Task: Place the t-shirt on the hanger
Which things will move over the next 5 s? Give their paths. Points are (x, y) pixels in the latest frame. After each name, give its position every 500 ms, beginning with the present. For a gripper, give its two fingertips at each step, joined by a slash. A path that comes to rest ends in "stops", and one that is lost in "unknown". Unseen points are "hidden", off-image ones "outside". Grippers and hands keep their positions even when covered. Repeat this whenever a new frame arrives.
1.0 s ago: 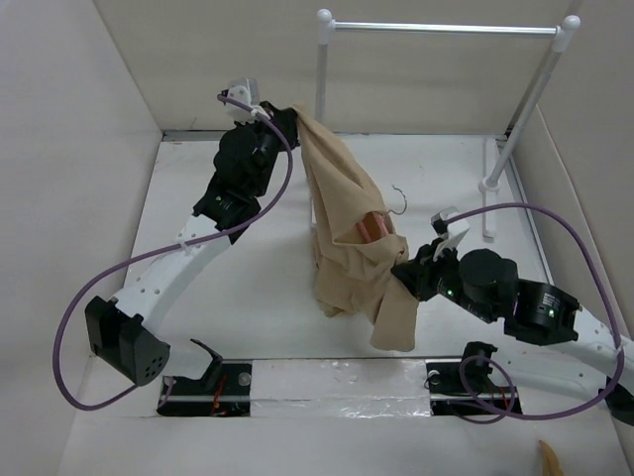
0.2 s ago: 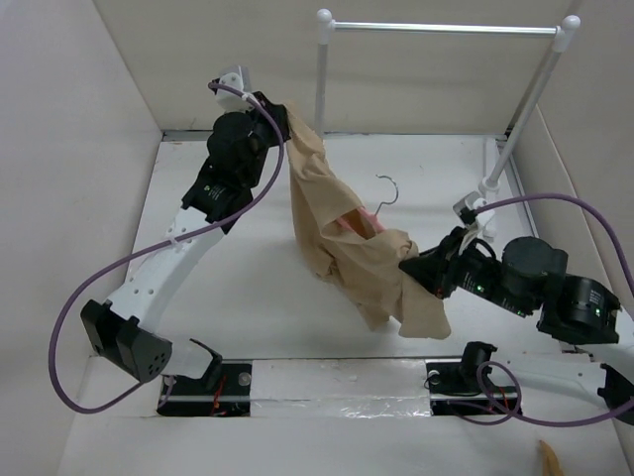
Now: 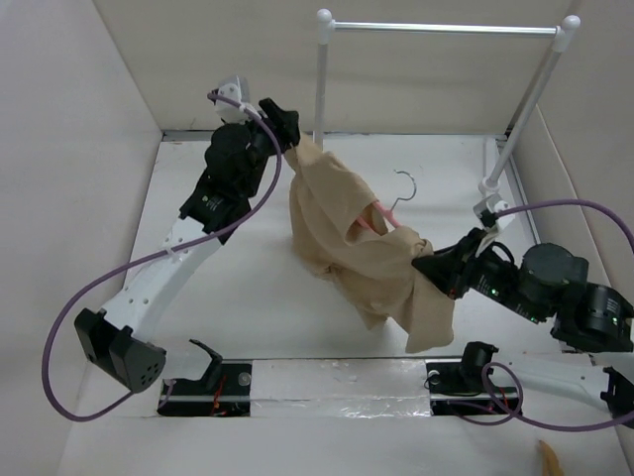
tan t-shirt: (367, 248) (370, 244) (374, 238) (374, 236) (374, 238) (375, 239) (377, 242) (376, 239) (385, 222) (406, 198) (442, 172)
pink hanger with metal hook: (375, 213) (380, 196) (385, 179) (387, 177) (387, 179) (387, 181) (389, 186) (392, 187) (411, 169) (446, 134) (487, 82)
robot's left gripper: (277, 117)/(293, 113) (312, 164)/(312, 164) (372, 181)/(380, 184) (357, 179)/(371, 184) (364, 173)/(375, 178) (369, 164)/(369, 164) (380, 131)/(380, 131) (367, 159)/(382, 164) (323, 162)/(338, 163) (327, 195)/(333, 196) (289, 228)/(295, 231)
robot's right gripper: (412, 254)/(413, 253) (406, 243)/(408, 242) (408, 213)/(410, 212) (416, 212)/(418, 212) (409, 218)/(411, 217) (406, 224)/(408, 223) (408, 228)/(410, 227) (412, 227)/(414, 226) (429, 217)/(431, 216) (467, 189)/(469, 189) (489, 129)/(492, 130)

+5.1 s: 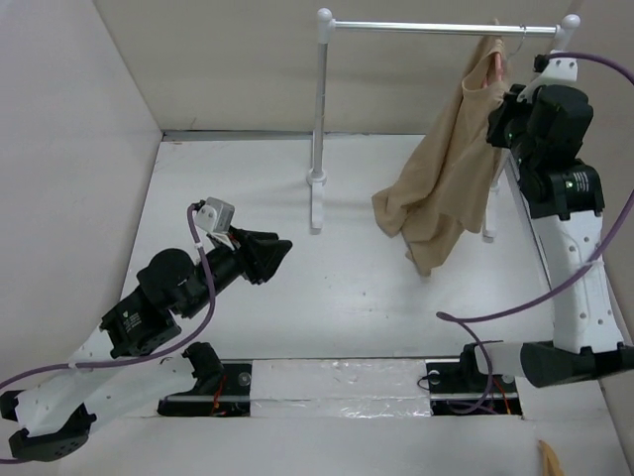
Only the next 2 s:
tan t-shirt: (452, 166) (461, 162) (468, 151) (474, 144) (474, 144)
pink hanger with metal hook: (498, 68) (512, 66) (522, 59) stops
robot's left gripper: (280, 234)/(289, 239) (262, 245)/(274, 253) (261, 245)/(275, 253) (252, 239)/(279, 252) (249, 225)/(286, 234)
robot's right gripper: (497, 111)/(500, 111) (515, 97)/(517, 98) (515, 101)/(518, 102) (501, 104)/(534, 118) (519, 141)/(564, 142)

